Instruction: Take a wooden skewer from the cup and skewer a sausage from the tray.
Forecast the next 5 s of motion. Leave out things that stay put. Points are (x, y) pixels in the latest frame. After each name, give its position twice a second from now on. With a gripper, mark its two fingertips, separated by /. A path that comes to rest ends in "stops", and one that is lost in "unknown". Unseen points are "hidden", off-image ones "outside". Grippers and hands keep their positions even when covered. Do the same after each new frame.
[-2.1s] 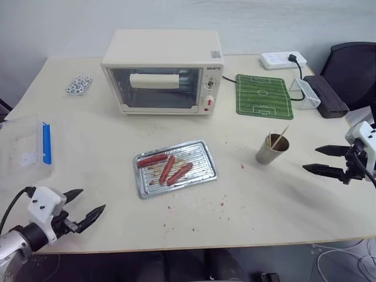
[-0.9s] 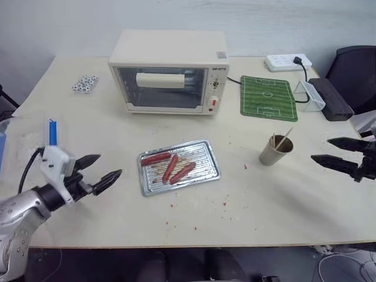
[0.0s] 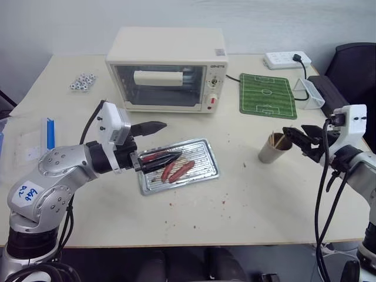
wooden skewer: (279, 142) (279, 142) (280, 142) (285, 130) (239, 81) (218, 90) (214, 87) (211, 83) (211, 84) (209, 82) (186, 84)
left gripper: (167, 125)/(183, 153) (172, 121)/(187, 149) (173, 119)/(189, 148) (177, 118)/(193, 146) (182, 103)/(203, 129) (186, 86)/(211, 109) (194, 86)/(213, 103) (202, 88)/(211, 95) (205, 88)/(210, 92) (203, 87)/(207, 89) (175, 94)/(178, 97)
right gripper: (283, 129)/(301, 126) (282, 127)/(297, 126) (284, 126)/(288, 125) (293, 104)/(295, 100) (255, 53)/(253, 47) (235, 69)/(233, 64) (232, 67)/(230, 61) (231, 63)/(229, 57) (231, 64)/(229, 58) (233, 64)/(231, 54) (229, 71)/(232, 47)

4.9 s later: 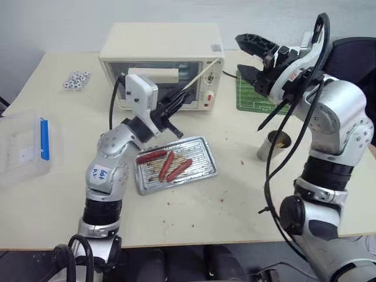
wooden skewer: (199, 76) (140, 113) (122, 129) (126, 127) (126, 123) (133, 124) (155, 147) (166, 159) (170, 155) stops
red sausage: (179, 170) (179, 170) (179, 170) (179, 170) (175, 170) (178, 168) (206, 152) (218, 154) (217, 154) (216, 152) (215, 151)
red sausage: (167, 166) (166, 166) (166, 166) (165, 166) (162, 165) (160, 163) stops
left gripper: (187, 88)/(190, 90) (132, 118)/(135, 121) (110, 134)/(114, 137) (113, 132)/(116, 135) (112, 129)/(116, 132) (119, 129)/(122, 133) (141, 147)/(143, 152) (150, 156)/(152, 162) (153, 153)/(155, 159) stops
right gripper: (237, 66)/(235, 38) (198, 104)/(213, 88) (182, 171)/(177, 150) (173, 181)/(170, 165) (174, 176)/(172, 166) (177, 170)/(175, 164) (204, 155)/(203, 149) (216, 159)/(214, 151) (215, 158)/(214, 151) stops

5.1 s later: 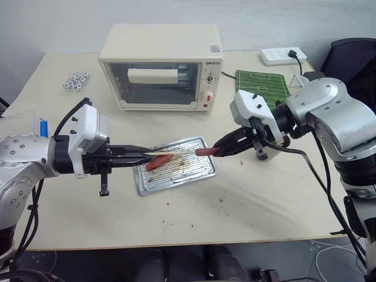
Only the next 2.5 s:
wooden skewer: (170, 153) (174, 152) (177, 151) (182, 150) (113, 125) hidden
red sausage: (215, 151) (213, 150) (211, 150) (207, 149) (133, 110) (1, 117)
left gripper: (153, 150)/(155, 157) (157, 149)/(159, 155) (161, 148)/(163, 155) (166, 148)/(167, 154) (98, 134)/(100, 137) outside
right gripper: (213, 156)/(212, 148) (212, 155)/(211, 147) (210, 155)/(209, 147) (202, 160)/(197, 142) (193, 128)/(194, 97) (179, 110)/(183, 83)

